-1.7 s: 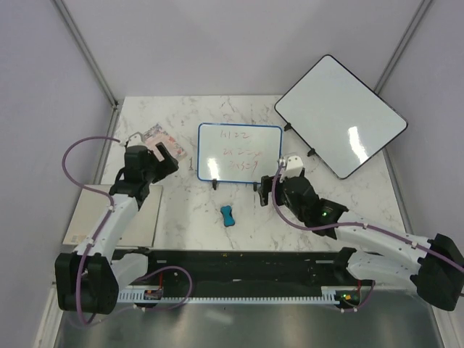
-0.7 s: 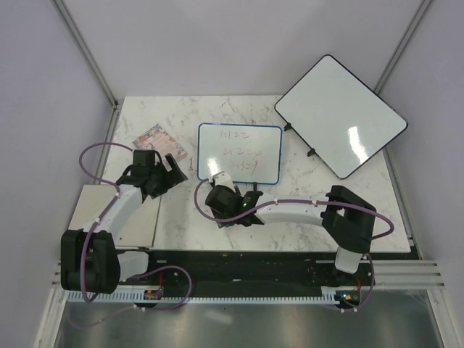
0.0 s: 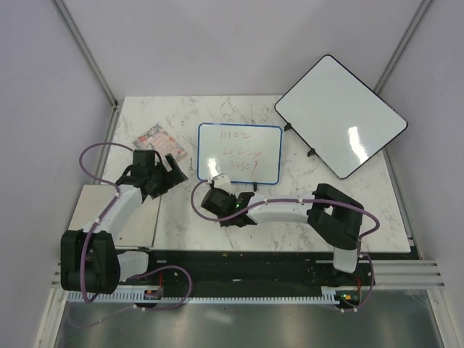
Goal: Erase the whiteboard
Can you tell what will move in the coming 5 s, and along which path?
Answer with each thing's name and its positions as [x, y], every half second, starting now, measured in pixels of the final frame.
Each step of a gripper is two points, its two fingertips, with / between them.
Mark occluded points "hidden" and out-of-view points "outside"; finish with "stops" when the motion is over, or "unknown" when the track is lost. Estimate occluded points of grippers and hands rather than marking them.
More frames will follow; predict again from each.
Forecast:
blue eraser: hidden hidden hidden hidden hidden hidden hidden [250, 194] [255, 185] [258, 170] [253, 161]
robot's left gripper: [166, 189]/[185, 178] [174, 181]/[190, 172] [176, 173]/[192, 164] [177, 173]/[192, 164] [178, 175]/[194, 166] [181, 177]/[196, 168] [182, 178]/[197, 169] [192, 146]/[205, 141] [204, 132]/[210, 131] [209, 138]/[209, 138] [206, 143]/[206, 143]
robot's right gripper: [224, 217]/[231, 214] [230, 211]/[230, 211] [224, 213]/[234, 209] [227, 213]/[243, 206] [227, 210]/[246, 198] [238, 210]/[253, 201] [239, 207]/[240, 207] [249, 202]/[249, 202] [259, 186]/[259, 186] [261, 175]/[261, 175] [258, 160]/[258, 160]

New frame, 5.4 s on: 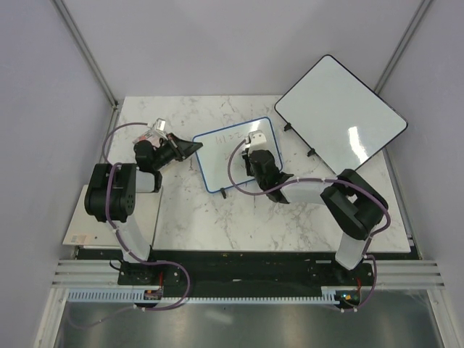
blue eraser: [248, 159] [227, 170] hidden hidden hidden hidden hidden hidden hidden hidden hidden
robot's right gripper: [248, 159]/[248, 159] [232, 168]/[232, 168] [270, 153]/[270, 153] [262, 163]/[262, 163] [260, 162]/[260, 162] [260, 143]/[260, 143] [233, 150]/[233, 150] [221, 162]/[221, 162] [264, 144]/[264, 144] [264, 147]/[264, 147] [255, 138]/[255, 138]

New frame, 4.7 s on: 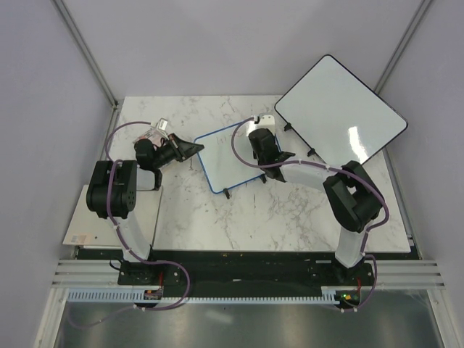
robot's right gripper: [262, 145]/[262, 145] [248, 138]/[248, 138] [217, 146]/[217, 146] [225, 144]/[225, 144] [264, 143]/[264, 143] [273, 162]/[273, 162] [267, 163]/[267, 163] [260, 155]/[260, 155] [259, 154]/[259, 154] [262, 160]/[262, 160] [259, 153]/[259, 153]

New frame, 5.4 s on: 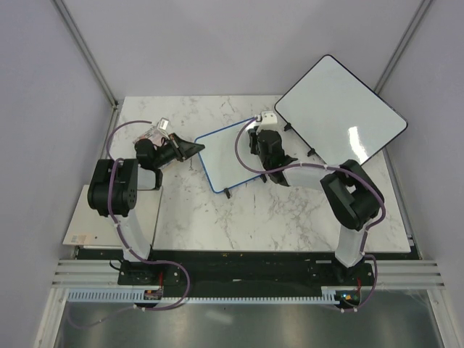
blue eraser: hidden [241, 131] [223, 139] [219, 138] [228, 130] hidden hidden hidden [287, 188] [285, 197] [286, 197]
robot's left gripper: [204, 146]/[204, 146] [204, 147]/[204, 147] [204, 147]/[204, 147] [204, 146]/[204, 146] [205, 146]/[205, 146] [207, 146]/[207, 146] [209, 146]/[209, 146] [209, 149]/[209, 149] [206, 155]/[206, 155] [203, 158]/[203, 158] [202, 160]/[202, 160]
robot's right gripper: [255, 136]/[255, 136] [245, 128]/[245, 128] [217, 144]/[217, 144] [211, 145]/[211, 145] [243, 126]/[243, 126] [270, 136]/[270, 136] [288, 142]/[288, 142] [293, 166]/[293, 166] [287, 194]/[289, 194] [276, 193]/[294, 193] [265, 186]/[280, 185]

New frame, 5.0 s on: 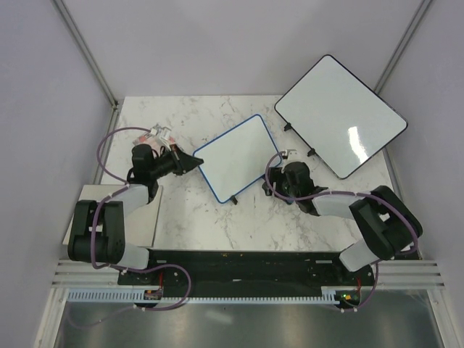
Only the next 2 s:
robot's left gripper: [202, 161]/[202, 161] [197, 166]/[202, 165] [192, 162]/[202, 163] [191, 172]/[202, 173] [194, 180]/[205, 181]
robot's right gripper: [264, 185]/[279, 184] [258, 180]/[273, 179] [255, 180]/[269, 178] [252, 185]/[265, 182] [235, 197]/[248, 191]

